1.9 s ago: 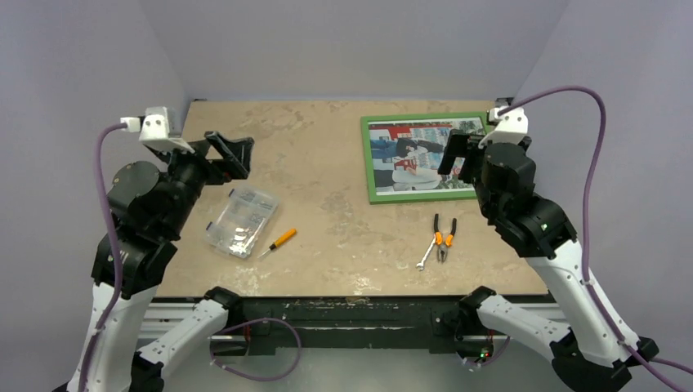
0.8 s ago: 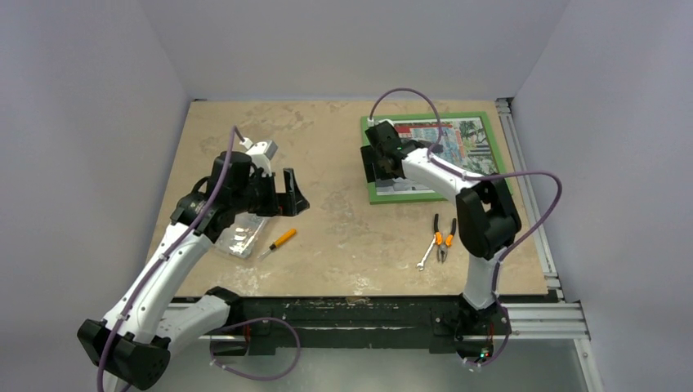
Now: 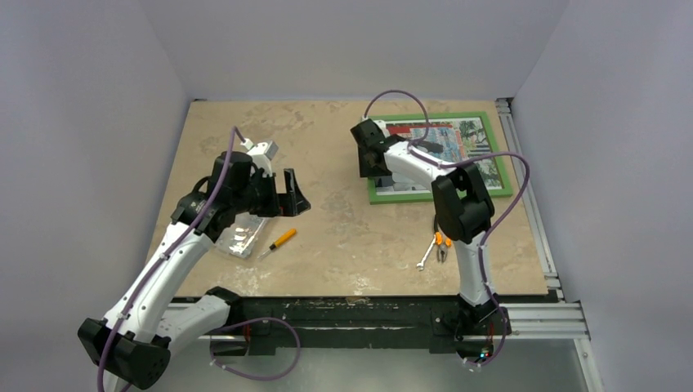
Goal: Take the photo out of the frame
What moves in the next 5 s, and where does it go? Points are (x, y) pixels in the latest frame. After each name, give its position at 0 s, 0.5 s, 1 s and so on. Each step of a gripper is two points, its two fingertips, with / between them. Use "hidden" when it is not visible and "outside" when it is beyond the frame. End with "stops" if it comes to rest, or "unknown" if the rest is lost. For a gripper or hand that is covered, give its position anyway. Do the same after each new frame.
green picture frame with photo: (432, 156) (432, 156) (431, 161) (427, 167) (423, 171) (423, 173) (423, 173) (422, 170) (400, 166) (358, 157) (336, 152)
robot's left gripper: (282, 205)/(309, 205) (282, 206)/(310, 206) (285, 208)/(311, 203) (311, 206)/(321, 187) (347, 189)/(353, 171) (361, 170)/(366, 159) (361, 168)/(363, 165) (360, 160)/(363, 157) (344, 146)/(348, 143) (296, 134)/(300, 131) (274, 128)/(279, 125)
robot's right gripper: (369, 173)/(380, 172) (369, 173)/(374, 173) (368, 179)/(372, 178) (372, 200)/(376, 199) (372, 204)/(376, 203) (374, 207)/(378, 205) (374, 206)/(378, 205) (376, 205)/(390, 200) (410, 198)/(426, 195) (407, 211)/(424, 209) (369, 211)/(392, 199)

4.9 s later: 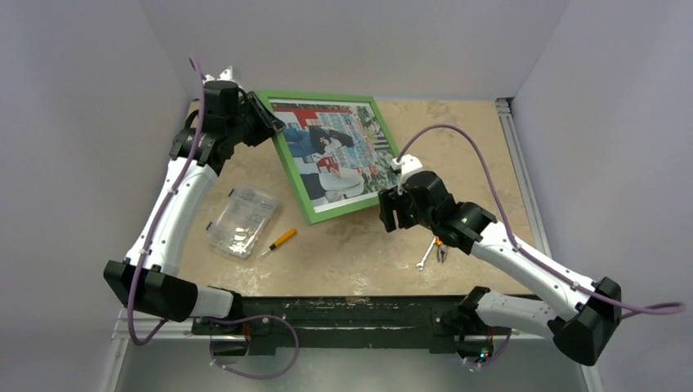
green picture frame with photo: (337, 152) (329, 152) (329, 152) (331, 155) (332, 158) (361, 131) (390, 96) (429, 95) (408, 121) (386, 151) (369, 176)
robot's left gripper: (277, 128)/(282, 125) (267, 129)/(272, 126) (267, 130)/(272, 128) (266, 132)/(271, 128) (224, 126)/(256, 110) (204, 148)/(237, 132) (235, 171)/(264, 159) (246, 177)/(272, 165) (272, 199)/(294, 187) (312, 220)/(327, 203) (327, 230)/(341, 206)
robot's right gripper: (381, 215)/(401, 206) (289, 181)/(320, 167) (275, 186)/(297, 175) (288, 175)/(294, 172) (295, 163)/(300, 159) (330, 107)/(336, 104) (383, 69)/(389, 69) (446, 54)/(451, 56) (469, 85)/(473, 87) (441, 171)/(444, 174) (413, 207)/(416, 209)

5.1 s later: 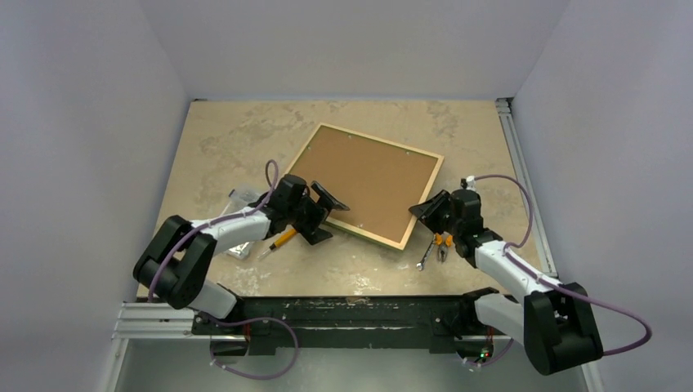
green picture frame with photo: (363, 183) (366, 182) (369, 179) (366, 175) (383, 170) (396, 170) (405, 169) (428, 171) stops
orange and black pliers: (444, 238) (444, 238) (444, 238) (444, 241) (446, 247) (448, 251) stops
robot's left gripper: (333, 234)/(347, 210) (346, 225)/(350, 220) (339, 206)/(343, 202) (323, 193)/(328, 190) (332, 183)/(338, 183) (345, 178)/(350, 178) (351, 174)/(355, 174) (377, 173)/(381, 173) (381, 173)/(385, 172) (351, 176)/(375, 168) (292, 226)/(317, 226)
robot's right gripper: (411, 210)/(414, 212) (415, 210)/(418, 213) (419, 198)/(438, 205) (422, 203)/(443, 208) (422, 201)/(442, 206) (426, 201)/(446, 206) (426, 204)/(446, 209) (428, 201)/(448, 206) (428, 199)/(448, 204) (409, 210)/(430, 214) (347, 240)/(364, 235)

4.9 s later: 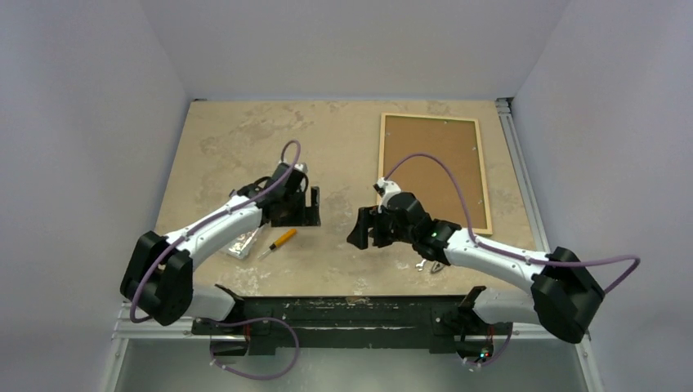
orange-handled screwdriver: (278, 243) (278, 243) (280, 245) (288, 255) (303, 255) (315, 255) (319, 256) (322, 254) (342, 247) (350, 257) (350, 258)
robot's left gripper: (294, 224)/(319, 223) (287, 230)/(303, 232) (291, 233)/(302, 234) (295, 236)/(297, 236) (289, 233)/(311, 235) (294, 246)/(317, 241) (309, 252)/(321, 249) (315, 249)/(317, 249) (348, 239)/(349, 240) (357, 249)/(358, 250) (357, 249)/(358, 250)
robot's right gripper: (350, 238)/(367, 234) (346, 256)/(359, 251) (352, 250)/(366, 245) (353, 248)/(369, 244) (349, 249)/(367, 244) (349, 250)/(366, 245) (356, 247)/(375, 243) (375, 226)/(399, 223) (363, 235)/(376, 232) (358, 236)/(362, 234) (357, 242)/(359, 241)

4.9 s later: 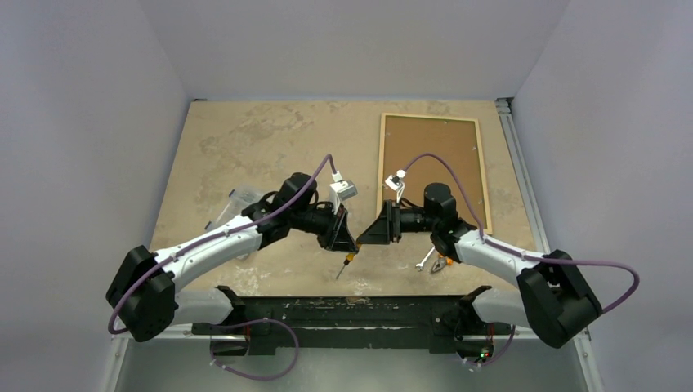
orange-handled screwdriver: (350, 258) (348, 264) (352, 242) (353, 236) (356, 237) (358, 243) (361, 246) (366, 232) (401, 207) (398, 196) (393, 189)
robot's left gripper: (357, 248)/(358, 249) (356, 255)/(356, 256) (348, 242)/(358, 252) (355, 250)/(355, 250) (354, 255)/(354, 255) (356, 263)/(356, 263) (357, 266)/(357, 266) (346, 244)/(355, 259) (288, 179)/(314, 183) (290, 191)/(316, 195) (290, 191)/(316, 196)
robot's right gripper: (358, 241)/(360, 239) (355, 247)/(355, 246) (361, 227)/(361, 228) (367, 221)/(368, 221) (360, 249)/(367, 241) (357, 252)/(359, 246) (357, 252)/(357, 249) (359, 239)/(360, 238) (397, 207)/(399, 207) (393, 196)/(396, 196) (387, 187)/(390, 188)

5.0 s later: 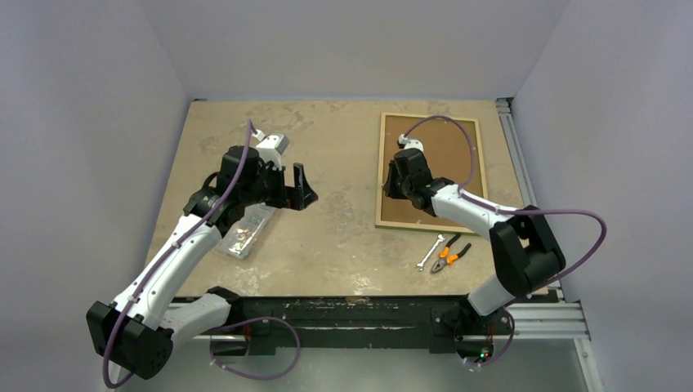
orange-handled screwdriver: (393, 188) (393, 187) (394, 190) (394, 191) (395, 192) (391, 192) (395, 191) (415, 170) (404, 148) (397, 132) (397, 129)
robot's left gripper: (290, 191)/(316, 196) (291, 191)/(317, 196) (311, 198)/(329, 199) (363, 204)/(369, 202) (377, 213)/(382, 212) stops
robot's right gripper: (387, 187)/(389, 187) (387, 186)/(389, 186) (388, 188)/(391, 188) (388, 190)/(391, 191) (390, 189)/(393, 190) (389, 187)/(392, 187) (391, 186)/(394, 186) (412, 166)/(415, 167) (399, 147)/(401, 148) (392, 130)/(394, 131) (391, 129)/(393, 129)

